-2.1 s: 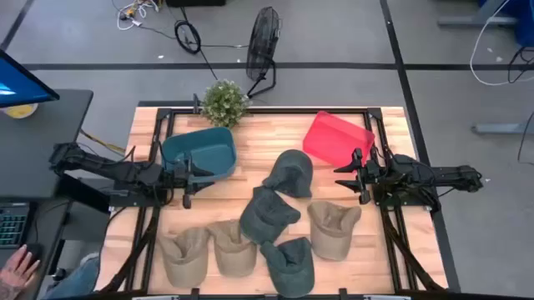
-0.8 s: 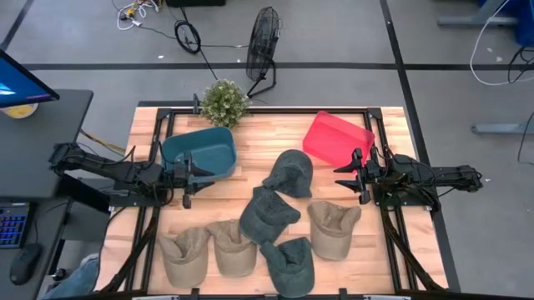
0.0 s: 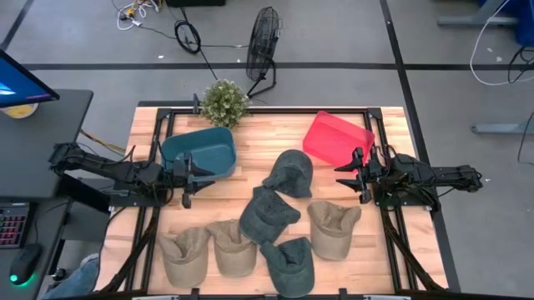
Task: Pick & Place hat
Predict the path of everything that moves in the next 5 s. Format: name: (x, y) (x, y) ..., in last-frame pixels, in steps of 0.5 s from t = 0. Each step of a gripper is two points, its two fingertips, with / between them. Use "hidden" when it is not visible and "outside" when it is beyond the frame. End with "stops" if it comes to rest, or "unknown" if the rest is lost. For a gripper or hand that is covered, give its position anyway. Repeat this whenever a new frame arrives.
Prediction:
tan cap: (184, 257) (184, 257) (184, 257) (184, 257) (188, 254) (192, 251) (198, 246) (216, 217) (219, 173) (213, 154) (208, 154)
robot's left gripper: (215, 174)/(215, 182) (216, 178)/(217, 185) (200, 229)/(201, 235) (183, 256)/(187, 260) (182, 254)/(186, 259) (191, 255)/(191, 256) (199, 247)/(199, 247) (217, 213)/(217, 213) (217, 174)/(217, 174) (207, 148)/(207, 148) (205, 155)/(205, 155)

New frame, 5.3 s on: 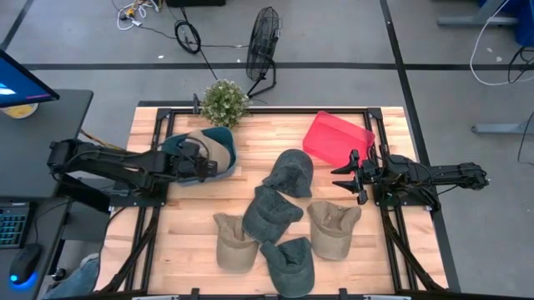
tan cap: (236, 243) (236, 243) (236, 243) (236, 243) (236, 243) (236, 243) (236, 243) (236, 242) (235, 233) (229, 208) (233, 208)
dark green cap: (270, 215) (270, 215) (270, 215) (270, 215) (270, 215) (270, 215) (270, 215) (270, 214) (265, 208) (241, 193) (245, 193)
robot's left gripper: (205, 159)/(208, 160) (205, 154)/(210, 157) (222, 194)/(223, 200) (234, 223)/(233, 229) (239, 219)/(238, 231) (239, 219)/(238, 231) (235, 232)/(234, 243) (235, 237)/(235, 243) (231, 227)/(231, 227) (215, 201)/(215, 202) (224, 205)/(224, 205)
robot's right gripper: (333, 182)/(331, 173) (335, 181)/(333, 172) (334, 182)/(332, 172) (333, 183)/(331, 173) (331, 183)/(329, 175) (313, 217)/(309, 208) (309, 228)/(306, 218) (309, 228)/(306, 218) (307, 227)/(305, 217) stops

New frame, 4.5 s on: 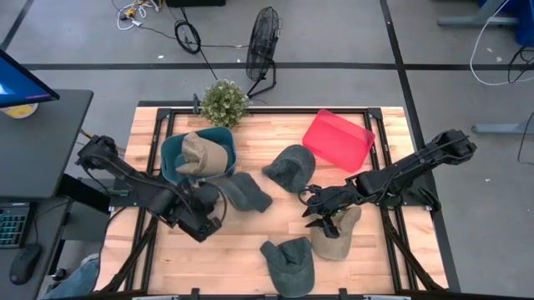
tan cap: (229, 208) (233, 208) (228, 199) (216, 185) (205, 171) (200, 166) (201, 168) (201, 168) (201, 167) stops
dark green cap: (241, 193) (245, 193) (247, 195) (248, 197) stops
robot's left gripper: (215, 201)/(215, 202) (224, 205)/(224, 205) (232, 209)/(233, 209) (210, 152)/(210, 152) (205, 153)/(205, 153) (204, 162)/(207, 163) (212, 158)/(218, 160) (217, 157)/(222, 160) (221, 163)/(226, 166) (226, 166)/(231, 169) (227, 172)/(232, 176)
robot's right gripper: (306, 227)/(303, 217) (305, 226)/(301, 217) (305, 226)/(301, 216) (304, 226)/(300, 216) (304, 226)/(300, 216) (303, 226)/(299, 216) (303, 227)/(299, 217) (315, 240)/(311, 230) (342, 258)/(341, 249) (359, 257)/(360, 247) (362, 259)/(364, 249)

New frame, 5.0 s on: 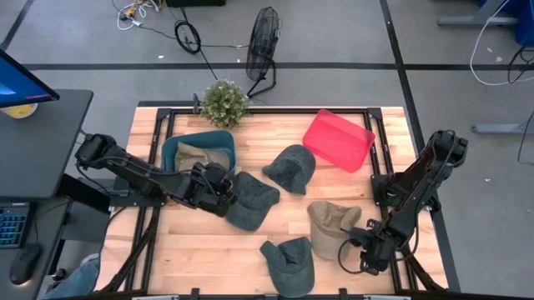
tan cap: (333, 230) (333, 230) (330, 230) (315, 228) (289, 210) (275, 206) (277, 200) (275, 185) (228, 157) (196, 155) (198, 159)
dark green cap: (290, 266) (290, 266) (288, 266) (280, 265) (277, 264) stops
robot's left gripper: (227, 172)/(232, 176) (229, 175)/(234, 179) (252, 191)/(254, 197) (260, 204)/(261, 211) (272, 208)/(270, 216) (275, 201)/(272, 214) (274, 206)/(273, 215) (270, 199)/(270, 200) (233, 169)/(233, 169) (204, 161)/(205, 161) (203, 157)/(205, 157)
robot's right gripper: (362, 259)/(364, 249) (344, 249)/(342, 238) (336, 236)/(336, 228) (319, 234)/(319, 233) (296, 212)/(295, 212) (285, 210)/(285, 209) (281, 204)/(281, 204) (283, 203)/(281, 196) (288, 218)/(286, 208) stops

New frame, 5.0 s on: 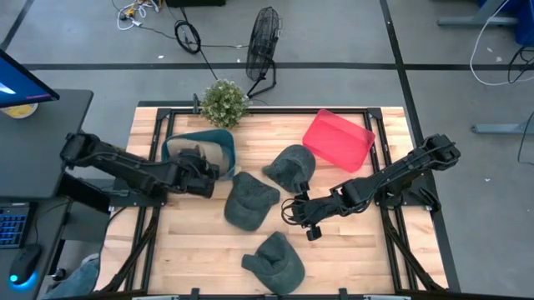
dark green cap: (291, 168) (291, 168) (291, 168) (291, 168) (291, 171) (290, 176) (300, 166) (317, 148) (329, 140) (334, 140) (334, 141)
robot's left gripper: (203, 157)/(205, 157) (205, 159)/(212, 161) (216, 150)/(224, 154) stops
robot's right gripper: (290, 218)/(287, 208) (289, 218)/(287, 208) (289, 218)/(287, 208) (283, 193)/(283, 184) (285, 168)/(288, 161) (287, 171)/(287, 170) (293, 170)/(293, 170) (326, 137)/(326, 137) (339, 131)/(339, 131) (336, 135)/(336, 135) (338, 137)/(336, 134)

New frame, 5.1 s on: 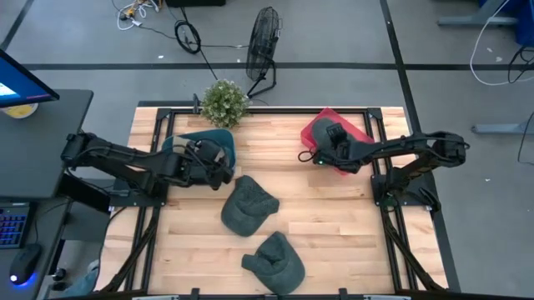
robot's left gripper: (220, 150)/(227, 155) (221, 152)/(227, 157) (223, 152)/(230, 157) (248, 168)/(252, 175) (248, 167)/(252, 175) (248, 168)/(252, 175) (247, 168)/(251, 175) (247, 175)/(250, 183) (245, 195)/(247, 204) stops
robot's right gripper: (339, 135)/(338, 131) (333, 143)/(333, 138) (328, 153)/(328, 153) (334, 153)/(334, 153) (317, 152)/(317, 152) (337, 148)/(337, 148) (341, 151)/(341, 151) (320, 159)/(320, 159) (299, 198)/(299, 194) (291, 251)/(284, 238) (289, 272)/(280, 258)

